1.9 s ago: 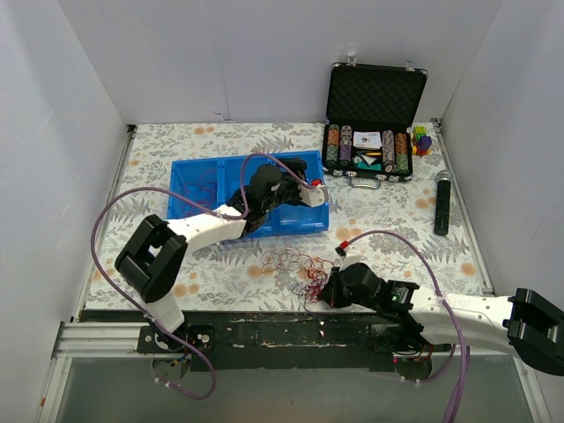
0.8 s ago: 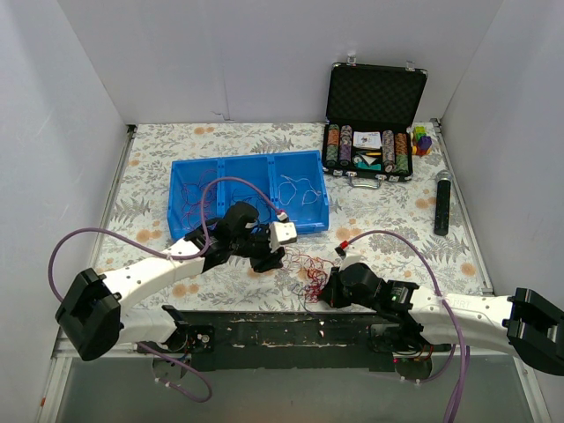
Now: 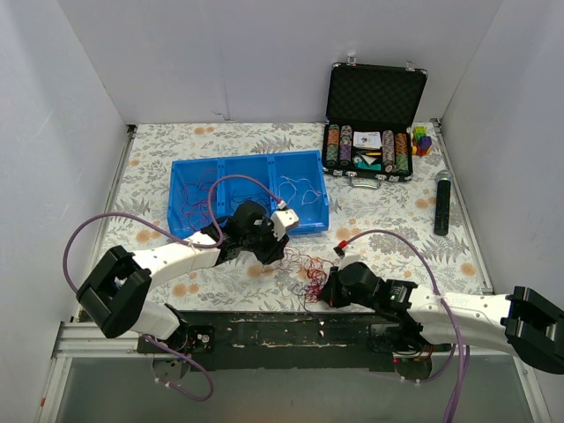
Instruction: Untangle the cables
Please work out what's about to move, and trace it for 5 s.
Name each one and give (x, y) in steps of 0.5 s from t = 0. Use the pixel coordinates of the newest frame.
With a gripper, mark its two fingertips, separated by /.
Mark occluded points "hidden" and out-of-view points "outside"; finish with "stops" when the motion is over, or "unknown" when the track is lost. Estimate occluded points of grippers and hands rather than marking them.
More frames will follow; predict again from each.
white cable: (291, 266) (295, 245) (304, 204) (310, 126) (287, 76) (301, 80) (312, 119) (310, 150) (304, 150) (295, 154) (299, 188)
red cable: (285, 261) (291, 254) (302, 241) (307, 202) (297, 211) (293, 226) stops
robot's left gripper: (280, 251)/(284, 257) (289, 249)/(290, 251) (317, 169)/(318, 171) (301, 74)/(303, 78) (261, 1)/(265, 5) (284, 32)/(287, 35) (311, 110)/(312, 112) (307, 132)/(308, 134) (303, 128)/(305, 129) (295, 117)/(297, 118) (299, 170)/(301, 174)

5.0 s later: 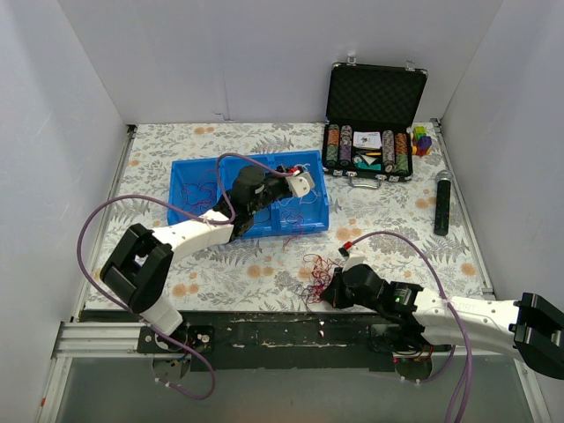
red cable: (293, 226) (293, 226) (293, 226) (293, 226) (293, 226) (293, 226) (293, 226) (292, 165) (258, 140) (201, 183) (199, 208)
robot's left gripper: (299, 167)/(300, 170) (294, 162)/(307, 192) (293, 224)/(293, 250) (295, 233)/(294, 243) (296, 231)/(296, 239) (295, 232)/(294, 239) (297, 234)/(297, 236) (305, 177)/(305, 178) (244, 133)/(246, 134) (190, 151)/(192, 152) (192, 174)/(206, 190)

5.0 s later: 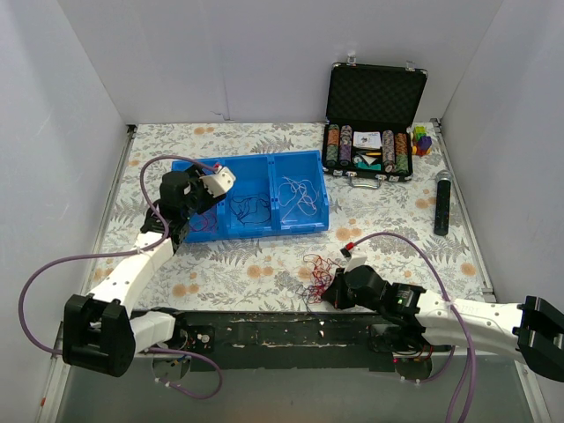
dark purple cable: (313, 291) (313, 291) (313, 291) (313, 291) (313, 291) (313, 291) (313, 291) (315, 288) (316, 268) (297, 260) (291, 264)
red cable: (320, 278) (320, 278) (320, 278) (320, 278) (320, 278) (320, 278) (320, 278) (324, 279) (325, 272) (301, 260) (293, 262)
white cable: (318, 281) (318, 281) (318, 281) (318, 281) (318, 281) (318, 281) (318, 281) (321, 281) (321, 277) (300, 262) (293, 263)
robot's left gripper: (192, 174)/(206, 190) (247, 165)/(259, 193) (301, 239)/(301, 266) (301, 278)/(298, 290) (298, 280)/(296, 298) (300, 286)/(300, 291) (300, 286)/(301, 293) (303, 282)/(303, 283) (305, 245)/(306, 247) (296, 230)/(296, 232) (292, 233)/(292, 235)
robot's right gripper: (323, 295)/(323, 295) (323, 295)/(323, 295) (324, 295)/(324, 295) (324, 295)/(324, 295) (324, 294)/(324, 294) (325, 294)/(325, 294) (325, 294)/(325, 294) (325, 295)/(329, 294) (329, 295)/(339, 293) (326, 276)/(337, 273) (308, 265)/(320, 259)

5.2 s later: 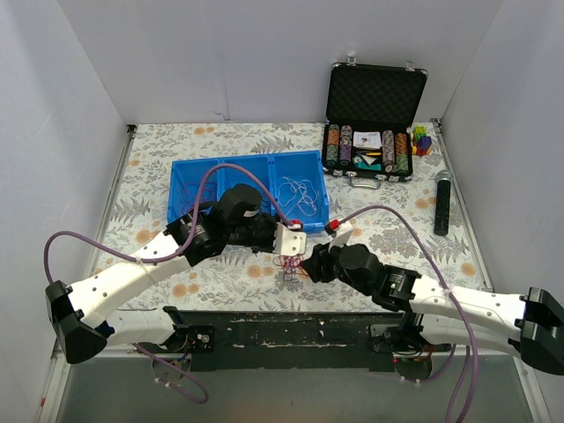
dark purple cable: (289, 266) (284, 263) (287, 249) (279, 239) (280, 237) (282, 232) (283, 229) (285, 220) (270, 112) (255, 56) (249, 120)
red cable: (292, 263) (286, 264) (294, 249) (281, 252) (282, 253) (285, 242) (285, 242) (291, 251) (308, 263) (316, 268) (317, 270)
white cable: (292, 263) (286, 264) (292, 250) (281, 244) (282, 246) (285, 241) (284, 242) (284, 254) (303, 259) (314, 271) (315, 272)
robot's left gripper: (291, 236)/(291, 238) (291, 238)/(291, 240) (288, 207)/(288, 209) (276, 211)/(276, 213) (278, 214)/(278, 217) (280, 217)/(280, 219) (282, 216)/(281, 218) (282, 190)/(282, 192) (258, 84)/(260, 86) outside (245, 118)/(247, 119)
robot's right gripper: (301, 262)/(312, 257) (290, 259)/(290, 259) (315, 279)/(315, 279) (309, 263)/(322, 255) (290, 268)/(304, 250) (280, 249)/(294, 231) (273, 241)/(273, 241) (292, 253)/(292, 253) (311, 271)/(311, 271) (319, 280)/(319, 280) (320, 281)/(320, 281)

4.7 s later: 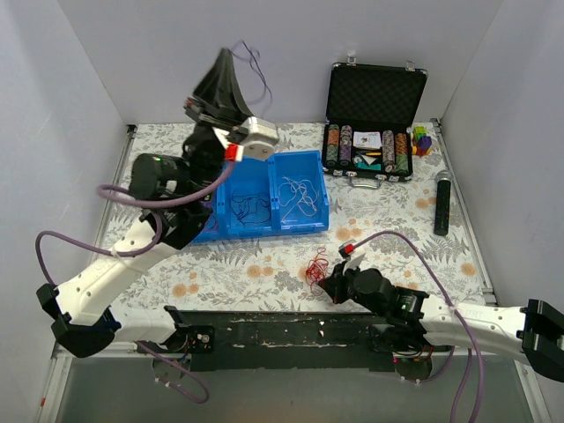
dark purple cable: (256, 72) (244, 161) (248, 187) (251, 206) stops
red cable: (316, 269) (317, 271) (317, 272) (315, 274) (311, 277) (307, 280) (304, 281) (305, 282) (306, 283) (304, 273) (303, 259)
white cable: (315, 271) (315, 273) (316, 273) (314, 275) (311, 278) (307, 280) (304, 281) (305, 282) (306, 282) (309, 273) (314, 260)
robot's left gripper: (227, 47)/(230, 49) (233, 136)/(234, 138) (235, 144)/(237, 145) (242, 160)/(253, 173) (280, 182)/(292, 217) (296, 244)/(297, 273) (293, 277)/(291, 297) (297, 269)/(296, 283) (299, 267)/(298, 287) (306, 281)/(306, 283) (288, 264)/(287, 266)
robot's right gripper: (319, 281)/(319, 281) (320, 282)/(320, 282) (320, 283)/(320, 283) (317, 286)/(317, 286) (313, 289)/(313, 289) (308, 289)/(311, 285) (313, 281)/(317, 277) (319, 281)/(332, 273) (324, 283)/(331, 279) (325, 273)/(325, 273) (338, 244)/(338, 244)

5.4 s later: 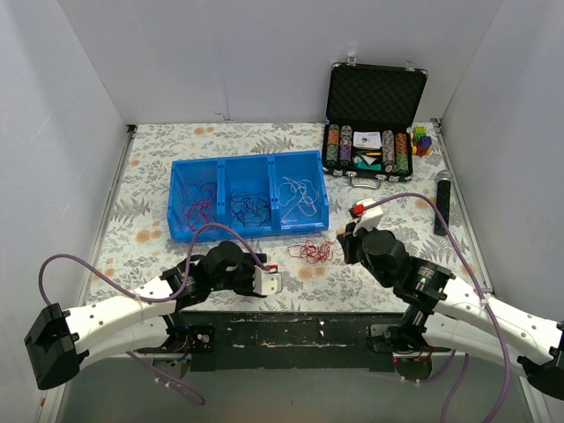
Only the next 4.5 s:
red cable: (312, 252) (311, 259) (313, 264) (312, 262) (310, 260) (293, 260) (276, 258) (281, 248) (254, 275) (243, 273)
white cable: (319, 250) (317, 255) (317, 258) (317, 255) (317, 253) (330, 229) (349, 200) (383, 176) (467, 140) (421, 139)
robot's left gripper: (263, 262)/(264, 280) (288, 238)/(293, 260) (301, 240)/(306, 264) (305, 261)/(309, 284) (305, 266)/(305, 268) (273, 278)/(273, 280) (236, 284)/(236, 286) (219, 281)/(220, 283) (215, 281)/(215, 283) (223, 264)/(223, 266)
robot's right gripper: (339, 235)/(339, 235) (333, 237)/(333, 237) (330, 239)/(330, 239) (328, 240)/(328, 240) (330, 241)/(330, 241) (361, 206)/(361, 206) (390, 176)/(390, 176) (425, 143)/(425, 143) (508, 121)/(508, 121) (503, 127)/(503, 127)

